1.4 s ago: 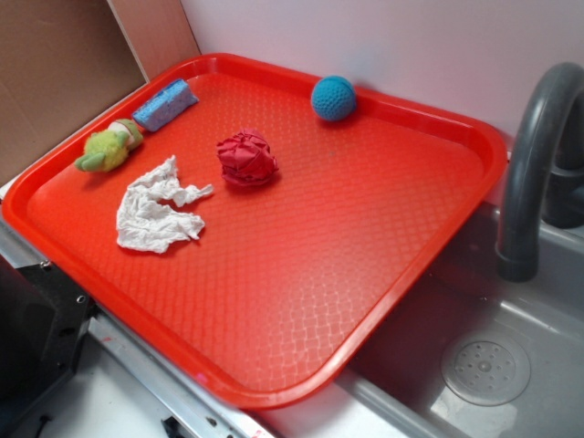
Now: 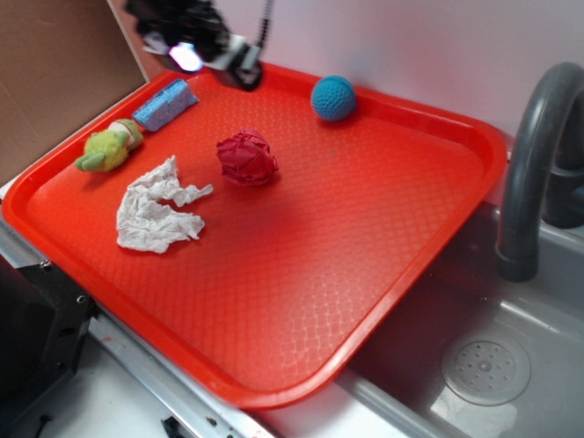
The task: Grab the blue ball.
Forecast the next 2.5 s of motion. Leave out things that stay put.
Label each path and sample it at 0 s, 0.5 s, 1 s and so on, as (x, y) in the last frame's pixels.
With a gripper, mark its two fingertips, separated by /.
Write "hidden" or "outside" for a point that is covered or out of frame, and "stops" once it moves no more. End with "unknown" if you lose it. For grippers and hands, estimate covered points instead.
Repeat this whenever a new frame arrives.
blue crocheted ball: (333, 99) (333, 99) (334, 100) (334, 103) (268, 62) (185, 26)
robot's right gripper: (199, 62)/(246, 72) (266, 77)/(315, 86) (314, 100)/(360, 109) (326, 103)/(359, 110) (272, 67)/(301, 70) (171, 25)/(200, 21)

